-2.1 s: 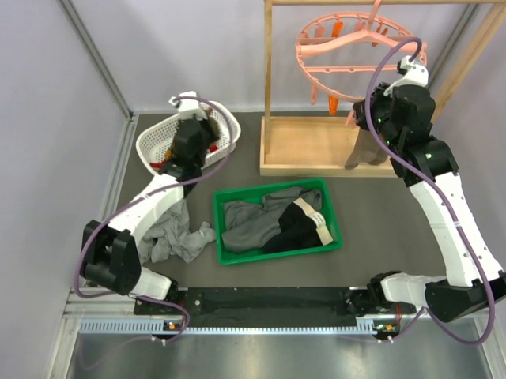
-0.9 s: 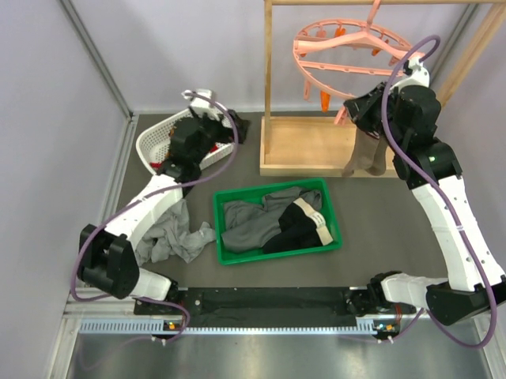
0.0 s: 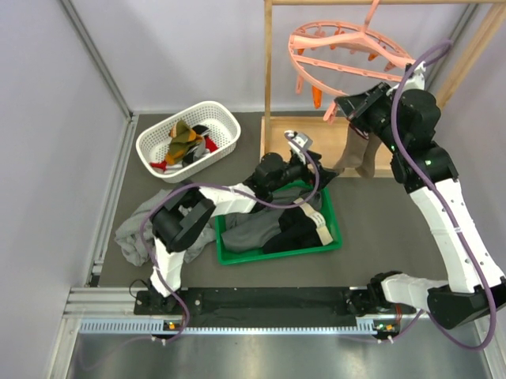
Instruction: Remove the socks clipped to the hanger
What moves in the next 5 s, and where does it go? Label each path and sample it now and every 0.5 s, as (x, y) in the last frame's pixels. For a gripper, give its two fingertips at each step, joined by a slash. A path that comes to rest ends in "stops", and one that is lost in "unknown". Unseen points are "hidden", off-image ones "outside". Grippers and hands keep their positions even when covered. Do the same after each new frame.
brown sock with striped cuff: (351, 151) (350, 150) (342, 150) (332, 153) (327, 154) (322, 153) (321, 154) (319, 154) (318, 159) (267, 156) (186, 132)
brown sock with striped cuff: (370, 150) (368, 155) (370, 152) (380, 147) (362, 155) (366, 150) (361, 153) (364, 150) (361, 153) stops
round pink clip hanger: (353, 60) (353, 61) (361, 59) (360, 58) (361, 58) stops
robot's left gripper: (322, 156)/(338, 172) (339, 163)/(344, 168) (332, 164)/(332, 164) (319, 174)/(319, 174) (312, 174)/(312, 174) (305, 170)/(305, 170) (304, 170)/(304, 170) (303, 169)/(303, 169) (303, 170)/(303, 170) (263, 144)/(263, 144) (192, 111)/(192, 111)
robot's right gripper: (338, 100)/(338, 100) (337, 100)/(338, 101) (338, 103)/(351, 110) (357, 112)/(380, 118) (350, 114)/(371, 117) (340, 115)/(359, 116) (339, 111)/(359, 111) (341, 111)/(357, 111) (350, 109)/(352, 110) stops

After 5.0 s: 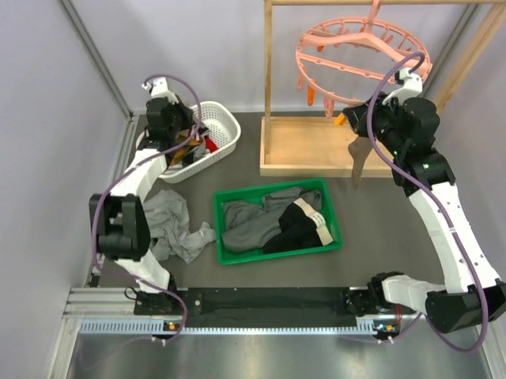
brown sock with striped cuff: (183, 131) (188, 137) (191, 141) stops
brown sock with striped cuff: (360, 153) (360, 153) (360, 152) (359, 152) (358, 151) (360, 150) (355, 152) (348, 154) (341, 159) (337, 162) (335, 165)
robot's left gripper: (192, 111)/(192, 111) (194, 145)/(200, 142) (185, 118)/(205, 110) (263, 145)/(285, 150) (316, 160)/(339, 172) (338, 161)/(361, 173) (355, 169)/(356, 170) (337, 179)/(337, 179) (331, 183)/(331, 183) (330, 188)/(330, 188) (330, 189)/(330, 189)
robot's right gripper: (348, 110)/(349, 110) (347, 108)/(348, 108) (345, 105)/(346, 105) (343, 101)/(344, 102) (342, 102)/(342, 103) (343, 100)/(344, 101) (343, 101)/(345, 102) (347, 109)/(365, 116) (366, 111)/(391, 115) (355, 113)/(378, 112) (346, 114)/(371, 111)

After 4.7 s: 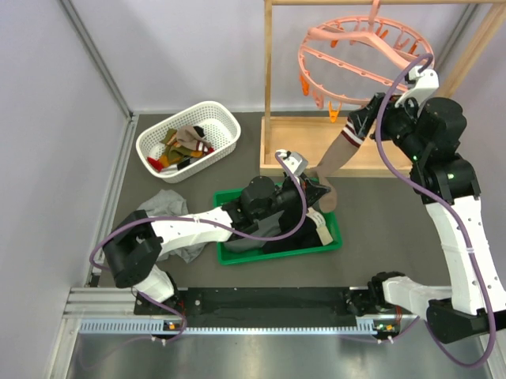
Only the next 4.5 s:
brown sock with striped cuff: (336, 163) (334, 167) (335, 167) (334, 165) (308, 197) (257, 149) (190, 135) (190, 138) stops
robot's left gripper: (330, 189)/(330, 189) (331, 191)/(331, 191) (331, 193)/(331, 193) (332, 193)/(332, 193) (326, 189)/(326, 189) (254, 136)/(254, 136) (188, 102)/(188, 102) (184, 130)/(200, 123) (174, 107)/(199, 99) (205, 142)/(224, 143)
robot's right gripper: (352, 112)/(374, 111) (345, 115)/(369, 111) (338, 116)/(358, 111) (343, 114)/(356, 111) (350, 112)/(354, 111) (345, 122)/(372, 121) (347, 142)/(376, 140) (341, 149)/(368, 149) (341, 152)/(367, 153) (351, 159)/(377, 161)

